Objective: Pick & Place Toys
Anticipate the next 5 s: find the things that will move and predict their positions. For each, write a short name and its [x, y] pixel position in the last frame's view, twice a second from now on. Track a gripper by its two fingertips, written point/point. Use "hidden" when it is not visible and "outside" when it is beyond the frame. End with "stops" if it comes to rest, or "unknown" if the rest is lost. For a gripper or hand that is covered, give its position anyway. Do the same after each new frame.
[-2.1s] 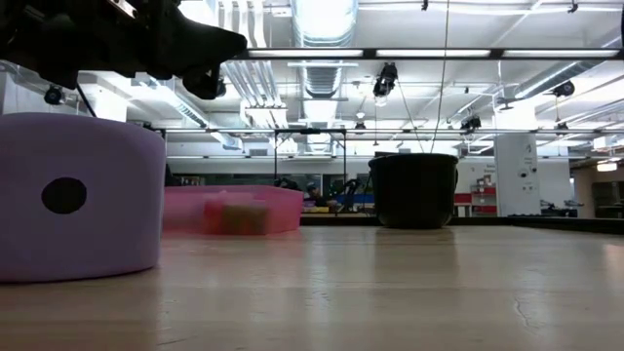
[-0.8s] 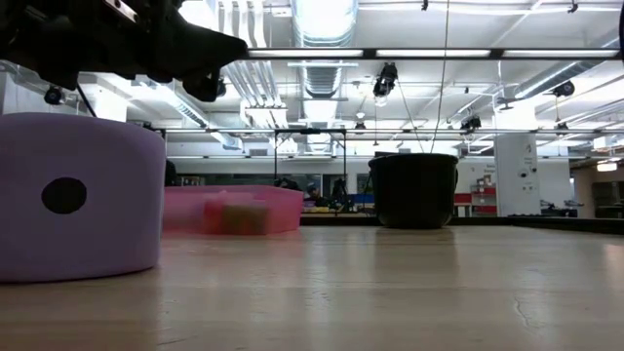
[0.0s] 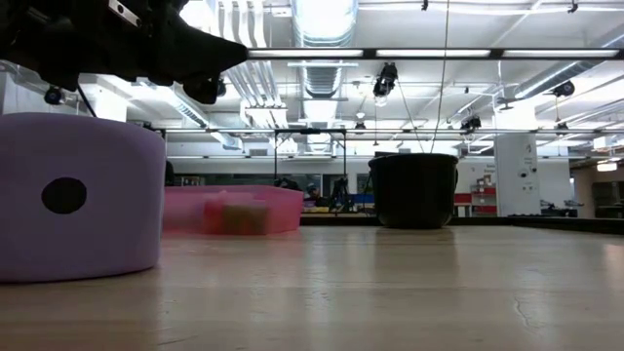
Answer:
robot's left gripper: [245, 52]/[245, 52] [244, 56]/[244, 55] [244, 57]/[244, 56] [245, 63]/[245, 62] [245, 63]/[245, 62] [236, 101]/[235, 101] [231, 118]/[231, 117] [223, 124]/[212, 106] [206, 77]/[166, 21] [125, 42]/outside [99, 92]/outside
robot's right gripper: outside outside outside/[532, 1] [546, 12]/[512, 30] [506, 74]/[487, 84] [499, 91]/[483, 102] [498, 104]/[482, 112] stops

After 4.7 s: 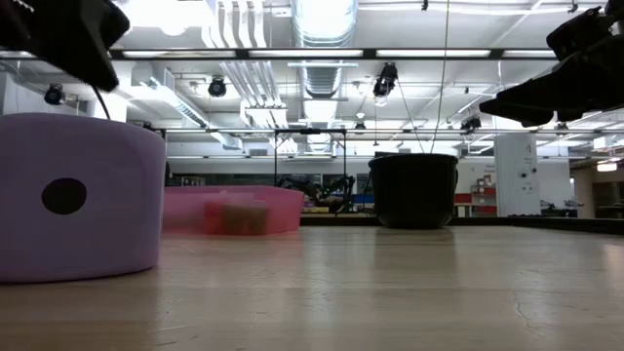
purple plush die: [70, 197] [70, 197] [73, 199] [77, 201] [85, 200] [90, 200] [91, 200] [104, 201] [118, 202] [124, 196] [125, 189]
robot's left gripper: [110, 83]/[18, 41] [79, 118]/outside [77, 144]/outside [74, 156]/[37, 174] [69, 155]/[69, 155] [99, 93]/[98, 93] [65, 108]/[31, 117] [87, 159]/[20, 197] [100, 164]/[78, 181] [96, 168]/[95, 168] [112, 132]/[112, 132]

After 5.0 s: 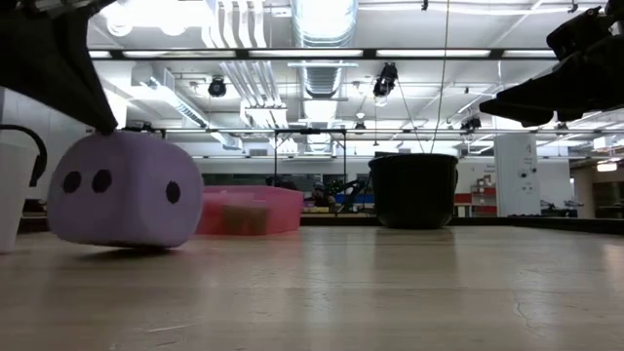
purple plush die: [125, 189] [120, 201] [120, 201] [137, 202] [164, 199] [184, 196] [184, 196] [172, 172] [95, 82] hidden hidden
robot's left gripper: [112, 132]/[112, 132] [123, 106]/[123, 106] [137, 109]/[121, 118] [182, 139]/[141, 157] [199, 170]/[166, 192] [214, 207]/[190, 231] [217, 201]/[197, 226] [206, 183]/[184, 202] [168, 49]/[148, 42] [42, 58]/outside [38, 66]/outside

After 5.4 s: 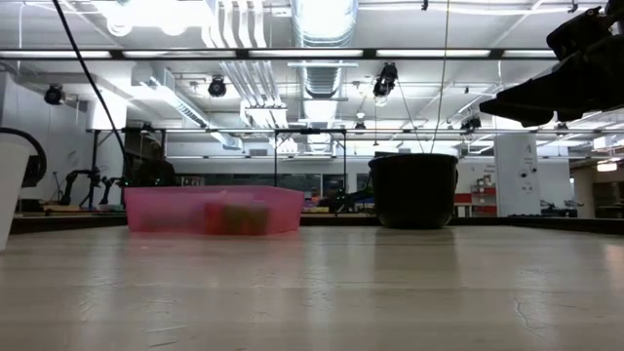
robot's left gripper: outside [145, 5]/outside [154, 0]/outside [169, 19]/outside [126, 20]/outside [144, 72]/[123, 57] [158, 103]/[142, 91] [159, 112]/[143, 102] stops

